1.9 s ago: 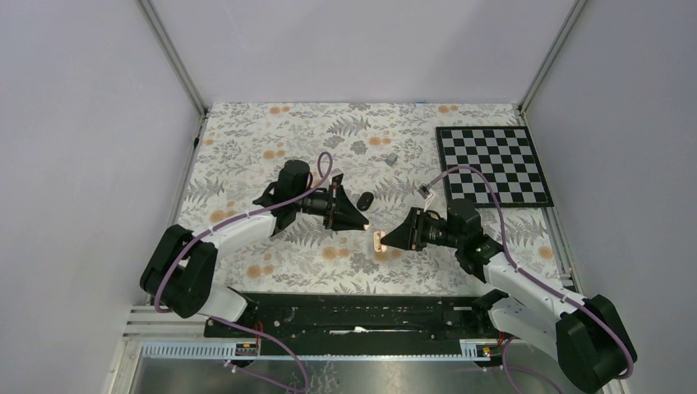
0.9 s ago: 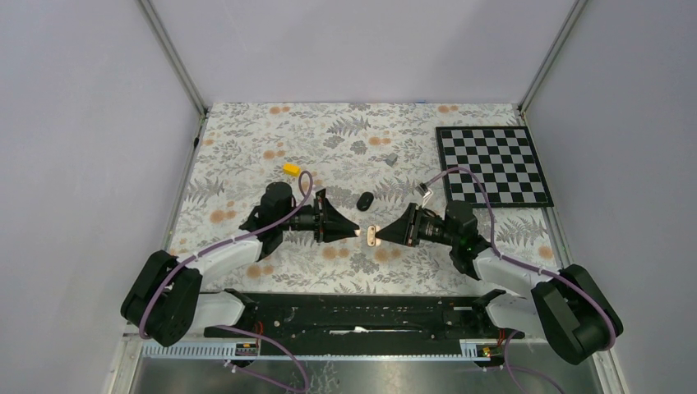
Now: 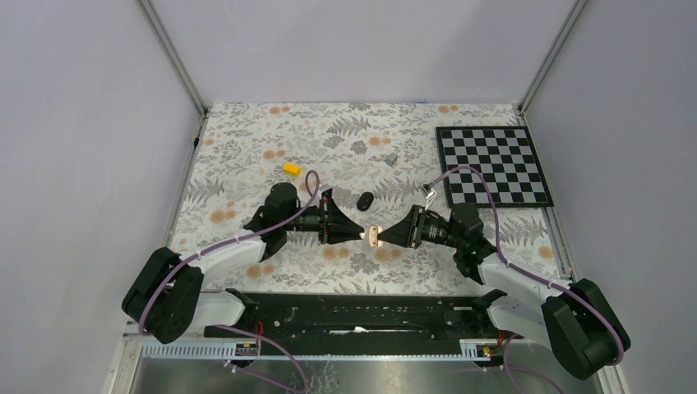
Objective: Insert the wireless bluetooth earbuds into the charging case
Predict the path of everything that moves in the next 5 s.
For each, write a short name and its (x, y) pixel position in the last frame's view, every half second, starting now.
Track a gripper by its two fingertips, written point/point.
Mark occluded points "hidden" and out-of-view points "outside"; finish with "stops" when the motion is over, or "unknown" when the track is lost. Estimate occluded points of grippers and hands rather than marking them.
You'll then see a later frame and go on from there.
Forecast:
robot's left gripper: (364, 233)/(364, 230) (369, 233)/(370, 229) (373, 231)/(373, 227) stops

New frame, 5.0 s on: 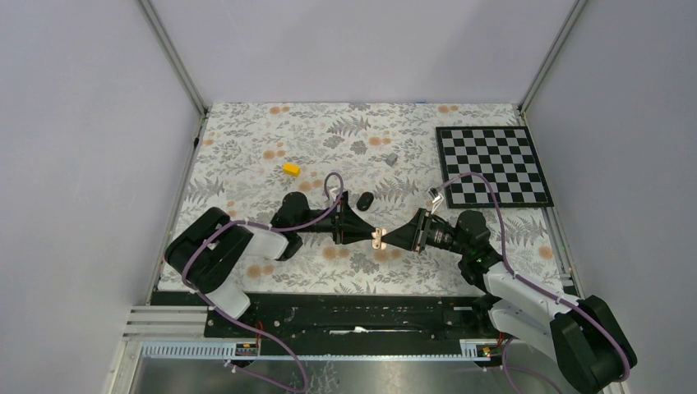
pale pink charging case: (379, 238) (379, 239) (379, 239) (379, 239) (380, 239) (380, 239) (379, 239) (383, 239) (397, 239) (410, 238) (413, 239)
robot's left gripper: (376, 233)/(376, 230) (378, 233)/(378, 230) (378, 234)/(378, 230) (379, 233)/(379, 230) (379, 234)/(380, 231) (379, 237)/(380, 230) (379, 238)/(380, 229) (373, 234)/(374, 226) (362, 212)/(369, 208) (369, 219)/(378, 220) (371, 217)/(377, 219)
robot's right gripper: (381, 237)/(383, 237) (381, 238)/(383, 237) (381, 238)/(383, 238) (382, 238)/(383, 237) (382, 238)/(384, 238) (382, 238)/(384, 238) (382, 239)/(383, 239) (382, 239)/(385, 240) (396, 235)/(400, 237) (410, 231)/(415, 233) (415, 234)/(420, 236)

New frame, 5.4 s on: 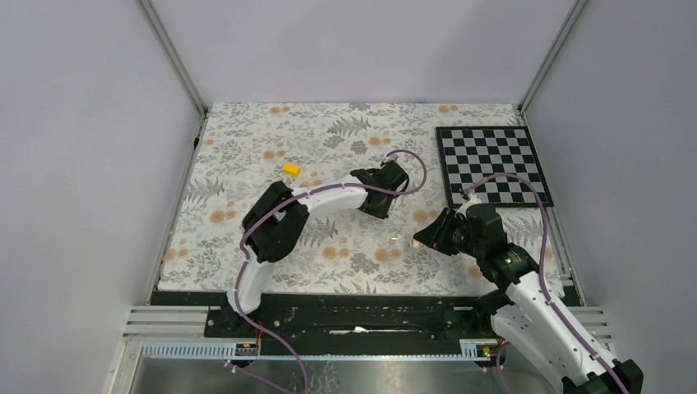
pale pink charging case: (415, 242) (414, 242) (413, 242) (413, 242) (412, 241) (411, 241) (411, 241) (405, 241) (396, 241) (386, 241) (381, 231)
robot's left gripper: (375, 214)/(380, 215) (375, 213)/(379, 214) (371, 209)/(377, 212) (377, 204)/(382, 207) (377, 208)/(380, 210) (378, 210)/(383, 212) (376, 213)/(379, 214) (377, 208)/(380, 209) (376, 177)/(379, 178) (378, 169)/(381, 170) (385, 163)/(387, 164)
robot's right gripper: (415, 236)/(420, 238) (415, 237)/(420, 239) (414, 235)/(419, 238) (413, 236)/(418, 238) (412, 235)/(417, 237) (410, 234)/(415, 236) (410, 234)/(415, 236) (407, 236)/(412, 239) (395, 239)/(398, 241) (389, 239)/(390, 240) (381, 222)/(381, 224)

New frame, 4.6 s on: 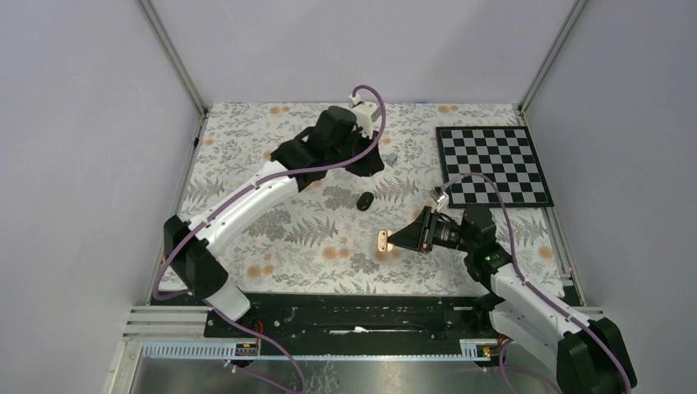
pale pink charging case: (384, 241) (380, 228) (379, 218) (381, 215) (382, 206) (384, 199) (384, 196) (385, 195) (386, 194) (384, 205) (384, 229)
robot's left gripper: (381, 165)/(383, 166) (387, 167)/(389, 168) (382, 169)/(384, 170) (384, 168)/(385, 170) (386, 170)/(388, 171) (389, 167)/(390, 168) (392, 173)/(393, 174) (393, 177)/(394, 178) (390, 175)/(391, 177) (388, 172)/(389, 173) (359, 180)/(360, 180)
robot's right gripper: (387, 239)/(389, 240) (381, 219)/(381, 221) (386, 218)/(384, 219) (387, 211)/(385, 213) (388, 202)/(385, 204) (391, 195)/(387, 198) (391, 192)/(388, 195) (392, 191)/(388, 194) (393, 190)/(389, 193) (388, 200)/(386, 203) (388, 224)/(389, 227)

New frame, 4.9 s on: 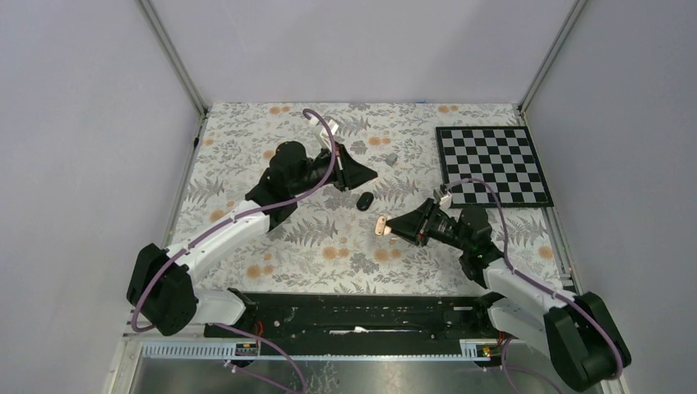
pale pink charging case: (382, 226) (388, 234) stops
robot's left gripper: (375, 172)/(376, 172) (339, 208)/(340, 208) (334, 222)/(336, 221) (324, 225)/(332, 221) (313, 208)/(325, 205) (326, 219)/(344, 222) (334, 227)/(344, 230) (336, 227)/(342, 229) (338, 228)/(340, 229) (338, 228)/(341, 228) (349, 210)/(351, 210)
robot's right gripper: (386, 222)/(387, 226) (390, 231)/(392, 234) stops

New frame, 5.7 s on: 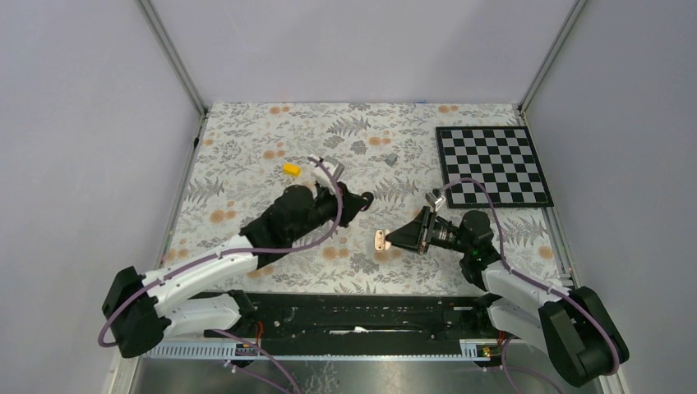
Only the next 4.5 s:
pale pink earbud: hidden hidden hidden (375, 217) (377, 221) (380, 231) (383, 240) (386, 248) (391, 254) (392, 256)
robot's left gripper: (365, 199)/(367, 200) (370, 202)/(371, 204) (374, 208)/(375, 211) (376, 215)/(376, 217) (379, 221)/(380, 223) (381, 228)/(381, 231) (384, 243)/(384, 246) (390, 249)/(389, 252) (392, 255)/(392, 257) (393, 255)/(392, 258)

